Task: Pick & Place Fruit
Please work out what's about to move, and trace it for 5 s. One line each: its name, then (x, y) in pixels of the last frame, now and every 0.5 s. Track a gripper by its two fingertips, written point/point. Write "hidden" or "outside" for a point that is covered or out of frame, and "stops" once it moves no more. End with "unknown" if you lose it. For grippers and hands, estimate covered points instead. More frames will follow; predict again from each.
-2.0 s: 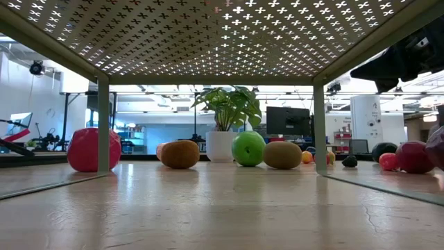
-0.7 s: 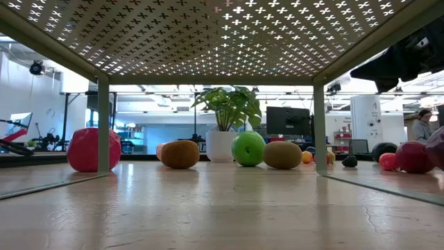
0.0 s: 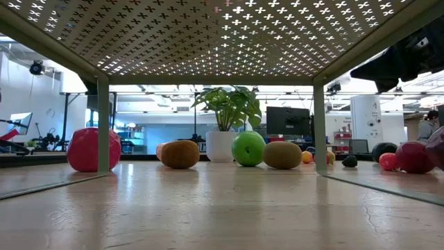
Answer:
red pomegranate: (94, 149) (94, 149) (98, 150) (102, 150) (104, 150) hidden hidden hidden hidden hidden hidden
left gripper: (92, 94)/(99, 97) (82, 117)/(92, 121) (86, 131)/(101, 131) (91, 145)/(110, 141) (94, 153)/(115, 147) outside outside outside outside outside outside

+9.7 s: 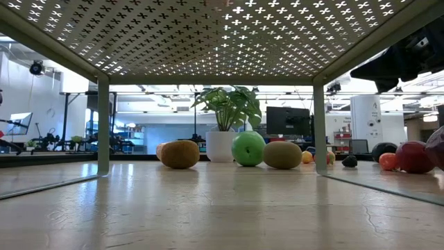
left gripper: outside (131, 110)/(136, 108) (131, 124)/(136, 122) (142, 126)/(146, 124) (158, 124)/(163, 120) (173, 121)/(180, 115) (182, 139)/(190, 130) (181, 140)/(193, 133) (171, 140)/(189, 133) (167, 151)/(187, 141) (171, 154)/(189, 145)

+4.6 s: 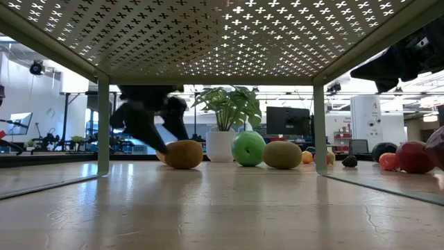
dark orange tangerine: (183, 154) (183, 154) (183, 154) (183, 151) (181, 125) (176, 73) hidden hidden hidden hidden hidden
left gripper: (166, 153)/(187, 143) (172, 155)/(189, 146) (178, 157)/(191, 149) (183, 152)/(190, 146) (183, 125)/(190, 119) (178, 74)/(185, 69) outside outside outside outside outside
right gripper: (350, 73)/(352, 76) (350, 73)/(352, 76) (350, 73)/(352, 76) (350, 73)/(352, 76) (350, 73)/(352, 76) (350, 75)/(351, 78) (347, 80)/(349, 83) stops

